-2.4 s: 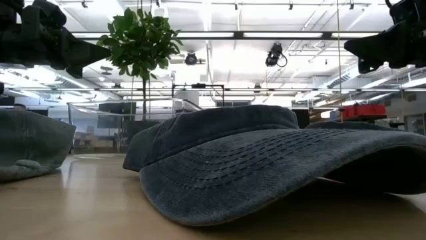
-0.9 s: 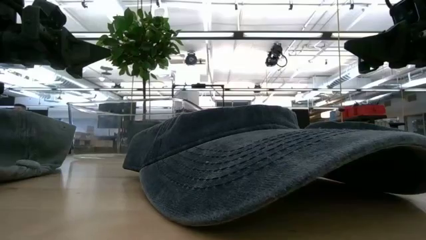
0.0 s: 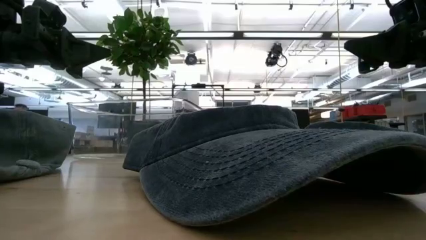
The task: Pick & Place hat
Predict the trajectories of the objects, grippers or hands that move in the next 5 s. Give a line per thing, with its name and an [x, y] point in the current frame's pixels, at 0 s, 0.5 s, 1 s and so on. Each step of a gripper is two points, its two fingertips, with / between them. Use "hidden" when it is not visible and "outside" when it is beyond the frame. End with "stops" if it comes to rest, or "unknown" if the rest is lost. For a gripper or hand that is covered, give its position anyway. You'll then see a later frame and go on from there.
robot's left gripper: [110, 53]/[110, 53] [110, 53]/[110, 53] [110, 53]/[110, 53] [110, 52]/[110, 52] [110, 41]/[110, 41] outside [133, 21]/[131, 12] [138, 23]/[138, 14] [137, 33]/[136, 24] [137, 34]/[135, 24] [136, 37]/[134, 28]
robot's right gripper: [345, 47]/[345, 47] [345, 47]/[345, 47] [345, 47]/[345, 47] [345, 47]/[345, 47] [345, 47]/[345, 47] [345, 47]/[345, 47] [345, 47]/[345, 47] [345, 47]/[345, 47] [345, 47]/[345, 47] [343, 39]/[343, 39] [339, 21]/[339, 21]

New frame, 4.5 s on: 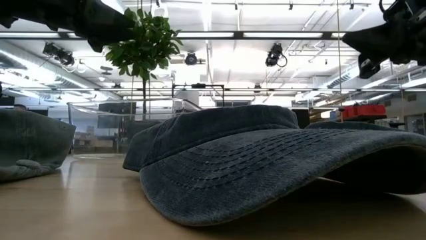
dark blue denim visor: [329, 145] [329, 145] [329, 145] [329, 145] [329, 145] [329, 145] [322, 120] [305, 93] [298, 95] [285, 129] hidden
robot's left gripper: [137, 34]/[135, 24] [136, 37]/[134, 28] [143, 21]/[143, 12] [145, 30]/[147, 20] [145, 30]/[147, 19] [144, 38]/[146, 28] stops
robot's right gripper: [343, 39]/[343, 39] [339, 21]/[339, 21] [316, 5]/[316, 6] [322, 97]/[314, 99] [308, 144]/[298, 138] [304, 157]/[303, 157] [297, 103]/[297, 103] [294, 72]/[294, 72] [291, 78]/[291, 78] [277, 113]/[277, 113] [271, 118]/[271, 118]

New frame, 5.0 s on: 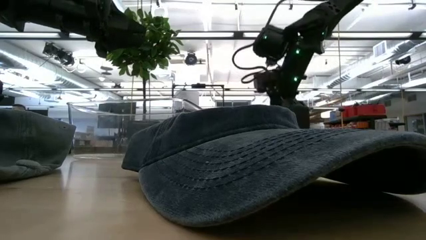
dark blue denim visor: [271, 162] [271, 162] [271, 162] [271, 162] [271, 162] [270, 161] [264, 155] [258, 149] [275, 115] [291, 81] [286, 123]
robot's right gripper: [271, 118]/[271, 118] [272, 102]/[272, 102] [268, 117]/[268, 117] [270, 114]/[269, 112] [264, 94]/[260, 94] [284, 34]/[267, 47] [298, 128]/[266, 138] [282, 123]/[279, 124] [295, 49]/[294, 49] [293, 57]/[294, 57] [275, 121]/[275, 121]

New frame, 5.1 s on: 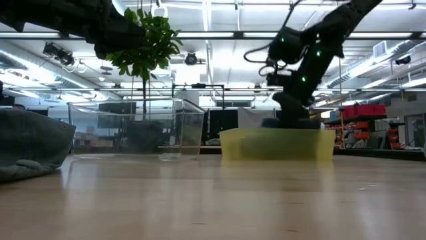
grey-green visor: [21, 145] [21, 145] [21, 145] [21, 145] [21, 145] [21, 145] [17, 149] [29, 112] [96, 39] [143, 76] [141, 105]
robot's left gripper: [144, 43]/[145, 33] [144, 43]/[145, 34] [144, 44]/[145, 34] [141, 18]/outside [110, 25]/[105, 12] [46, 68]/[42, 48] outside outside [105, 4]/[105, 4] [154, 60]/[154, 60] [150, 87]/[150, 87]
robot's right gripper: [280, 129]/[280, 129] [283, 134]/[285, 132] [268, 89]/[271, 90] [247, 55]/[247, 59] [256, 78]/[256, 81] [251, 73]/[250, 76] [241, 64]/[240, 67] stops

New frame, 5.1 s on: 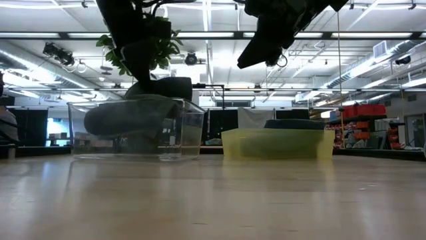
grey-green visor: [138, 109] [132, 122] [133, 130] stops
robot's left gripper: [149, 88]/[149, 88] [141, 95]/[141, 95] [145, 107]/[145, 108] [146, 112]/[146, 114] [153, 96]/[154, 97] [181, 69]/[182, 68] [212, 37]/[215, 35] [212, 37]/[216, 35] [214, 36]/[216, 34] [172, 25]/[171, 21] [136, 12]/[137, 8]
robot's right gripper: [240, 63]/[240, 66] [239, 65]/[239, 68] [241, 66]/[240, 69] [263, 81]/[261, 83] [323, 99]/[312, 103] [321, 107]/[298, 102] [275, 79]/[255, 68] [276, 80]/[255, 68] [276, 80]/[255, 68] [253, 73]/[239, 60] [261, 74]/[243, 61]

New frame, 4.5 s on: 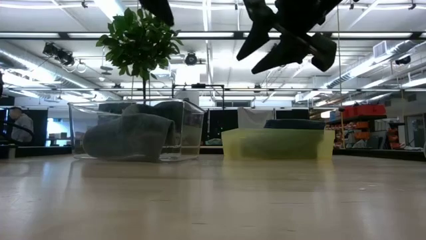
grey visor: hidden hidden hidden hidden hidden hidden hidden [383, 139] [275, 82] [181, 44] [151, 68]
robot's left gripper: [172, 25]/[171, 21] [136, 12]/[137, 8] [135, 56]/[137, 55] [137, 54]/[140, 52] [138, 53]/[141, 51] [138, 53]/[141, 51] [137, 53]/[141, 51] [137, 53]/[141, 51] [138, 53]/[142, 50] [143, 7]/[147, 5] [135, 24]/[138, 24]
robot's right gripper: [253, 73]/[239, 60] [261, 74]/[243, 61] [289, 73]/[282, 85] [290, 74]/[285, 87] [415, 68]/[401, 91] outside outside outside [244, 21]/[244, 21] [203, 41]/[204, 41] [186, 84]/[186, 84]

